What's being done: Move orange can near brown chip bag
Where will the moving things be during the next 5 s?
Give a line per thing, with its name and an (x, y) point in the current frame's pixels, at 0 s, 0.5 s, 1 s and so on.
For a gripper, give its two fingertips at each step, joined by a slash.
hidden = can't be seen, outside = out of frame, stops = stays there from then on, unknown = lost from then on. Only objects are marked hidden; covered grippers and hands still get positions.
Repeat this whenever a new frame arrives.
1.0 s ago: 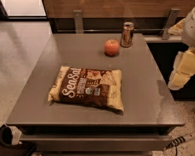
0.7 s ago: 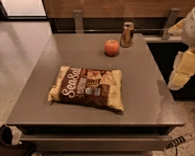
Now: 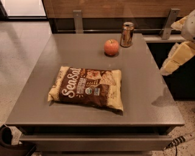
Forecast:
robot gripper: (163, 73)/(172, 26) (144, 58)/(162, 27) (133, 51)/(155, 29) (132, 52)/(155, 31) (133, 49)/(156, 31) (133, 44)/(155, 26) (130, 40)/(151, 24) (126, 38)/(146, 22) (123, 36)/(141, 23) (123, 32)/(135, 25) (122, 31)/(131, 26)

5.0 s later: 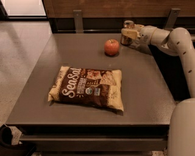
orange can: (128, 33) (126, 33) (135, 29) (148, 26) (162, 27) (166, 38) (166, 51) (161, 62) (154, 72) (146, 78) (144, 79)
robot gripper: (122, 31)/(131, 26) (121, 31)/(130, 26) (129, 27)/(139, 22) (142, 24)/(152, 18) (154, 25)/(166, 18) (158, 37)/(169, 29) (158, 51)/(170, 41) (155, 63)/(166, 52) (149, 74)/(159, 62) (143, 81)/(152, 67) (140, 83)/(149, 69)

